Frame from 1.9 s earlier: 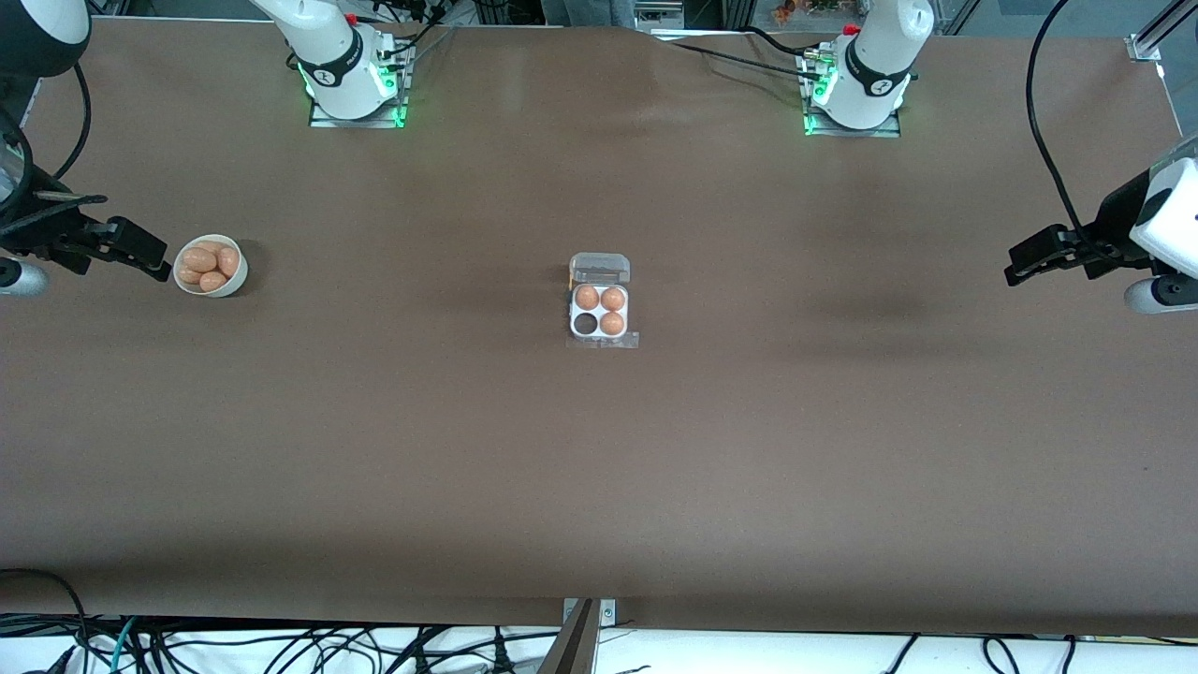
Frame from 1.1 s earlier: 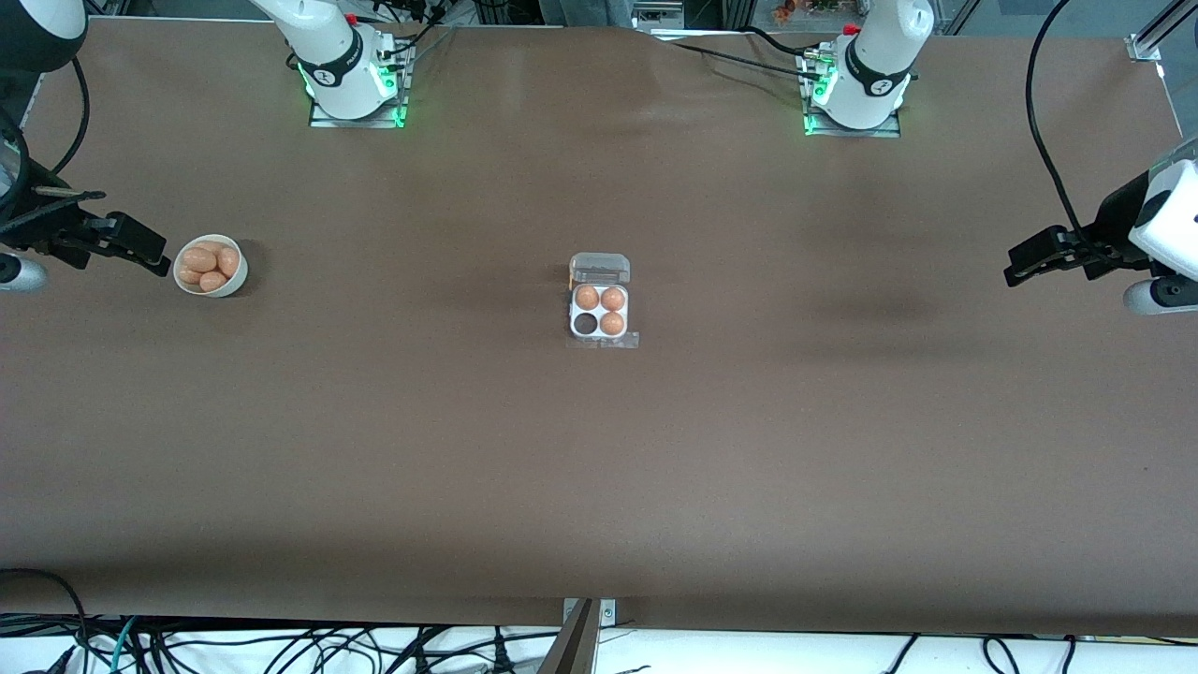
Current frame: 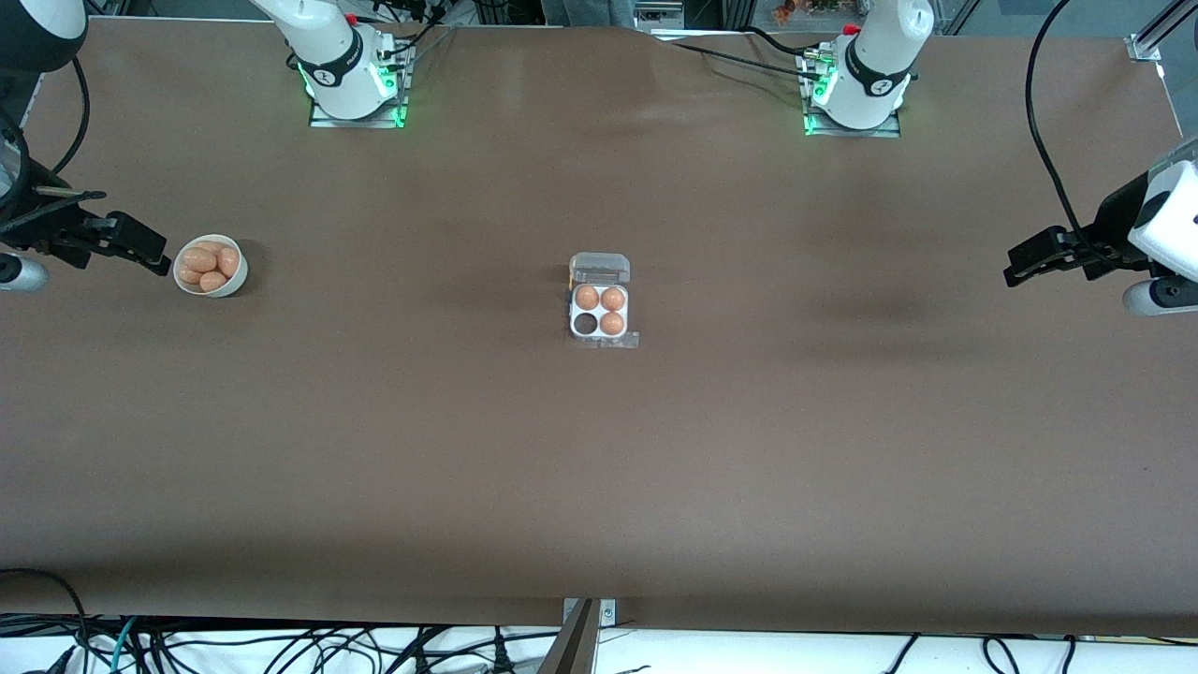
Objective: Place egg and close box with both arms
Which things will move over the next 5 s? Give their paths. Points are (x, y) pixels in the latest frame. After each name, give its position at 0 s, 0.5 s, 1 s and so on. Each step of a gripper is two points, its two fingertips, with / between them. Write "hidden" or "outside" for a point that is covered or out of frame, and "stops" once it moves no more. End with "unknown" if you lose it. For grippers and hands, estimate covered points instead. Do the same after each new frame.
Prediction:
robot's right gripper: (89, 262)/(163, 269) (90, 261)/(164, 268) (136, 278)/(204, 284) (157, 281)/(212, 293) (169, 271)/(218, 277) (162, 261)/(210, 263) (177, 262)/(209, 263) (182, 263)/(205, 263) stops

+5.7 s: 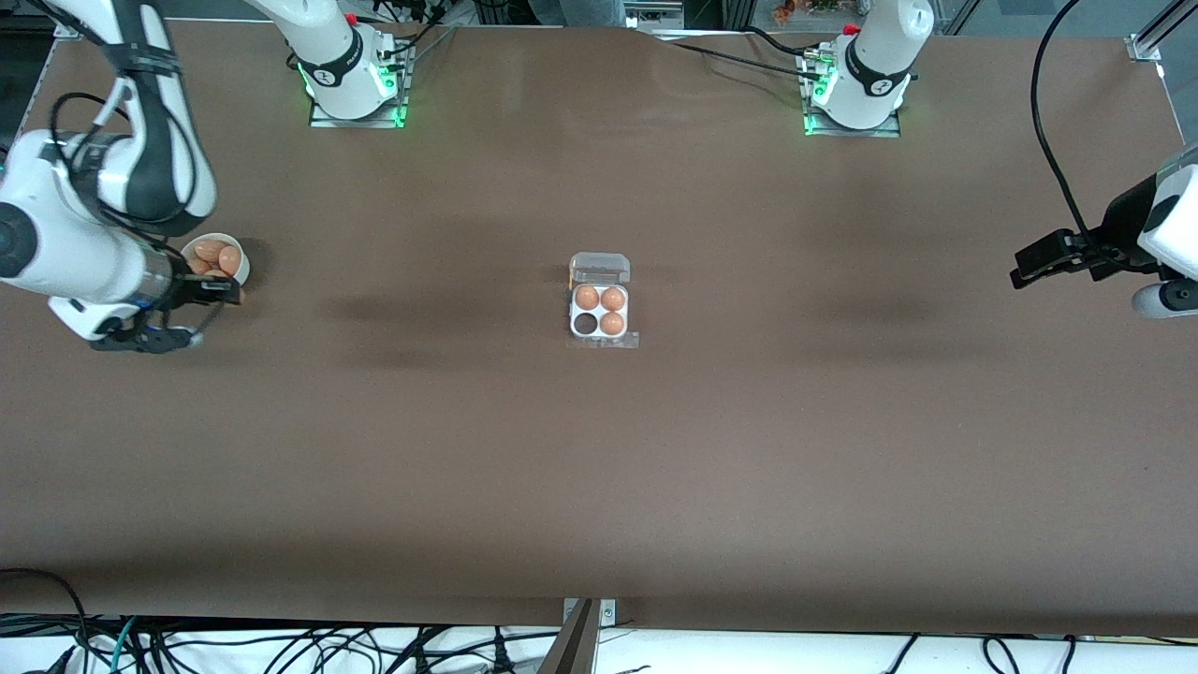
brown egg: (217, 279) hidden hidden (588, 316) hidden hidden (584, 322) stops
robot's left gripper: (1016, 281)/(1090, 273) (1015, 282)/(1089, 273) (1015, 281)/(1089, 274) (1015, 281)/(1089, 274) (1015, 281)/(1089, 274) (1004, 280)/(1078, 274) (915, 265)/(965, 263) (785, 238)/(796, 237) (693, 209)/(694, 209) (647, 204)/(649, 204) (626, 212)/(627, 212)
robot's right gripper: (209, 300)/(236, 299) (350, 327)/(376, 327) (491, 322)/(516, 325) (552, 315)/(576, 320) (573, 323)/(581, 325) (565, 327)/(581, 330) (474, 356)/(524, 374) (376, 359)/(430, 378) (216, 331)/(276, 342) (95, 250)/(157, 265) (108, 230)/(180, 240)

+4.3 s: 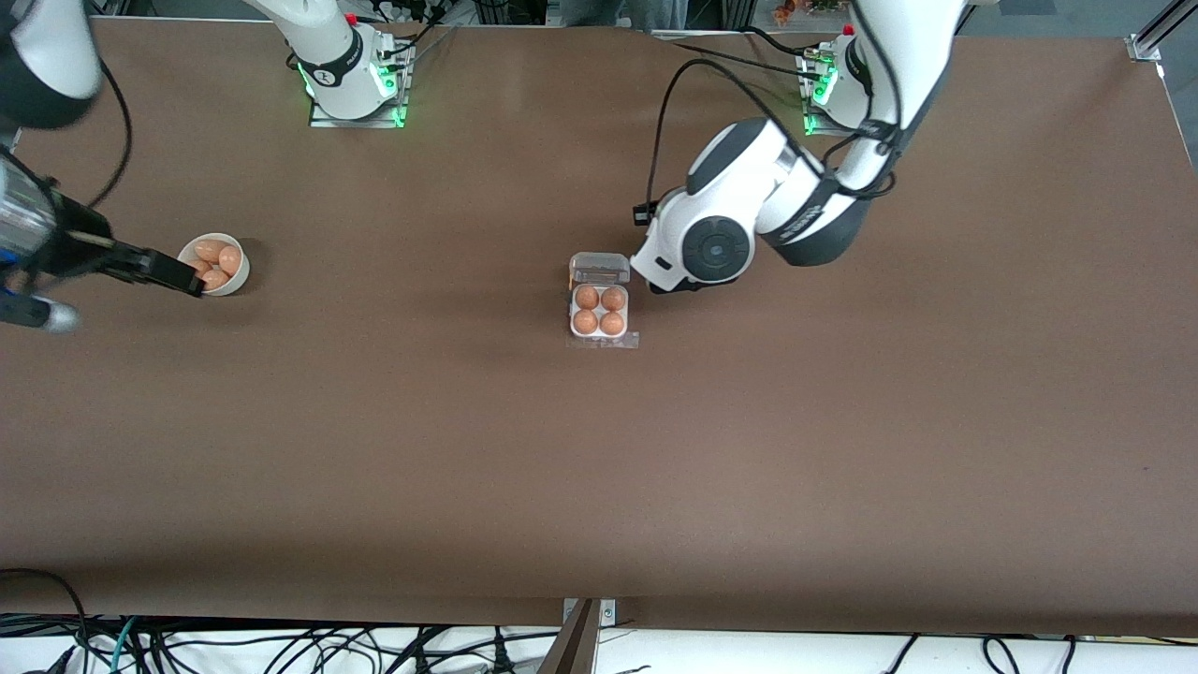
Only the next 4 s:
robot's left gripper: (668, 203)/(670, 202) (632, 208)/(634, 208) (609, 227)/(611, 227) (611, 281)/(613, 281) (673, 322)/(694, 316) (822, 348)/(890, 335) (963, 350)/(1043, 340) (1038, 300)/(1122, 296) (1023, 271)/(1100, 268)
robot's right gripper: (139, 277)/(201, 291) (93, 232)/(162, 246) (108, 238)/(182, 248) (94, 245)/(167, 256) stops

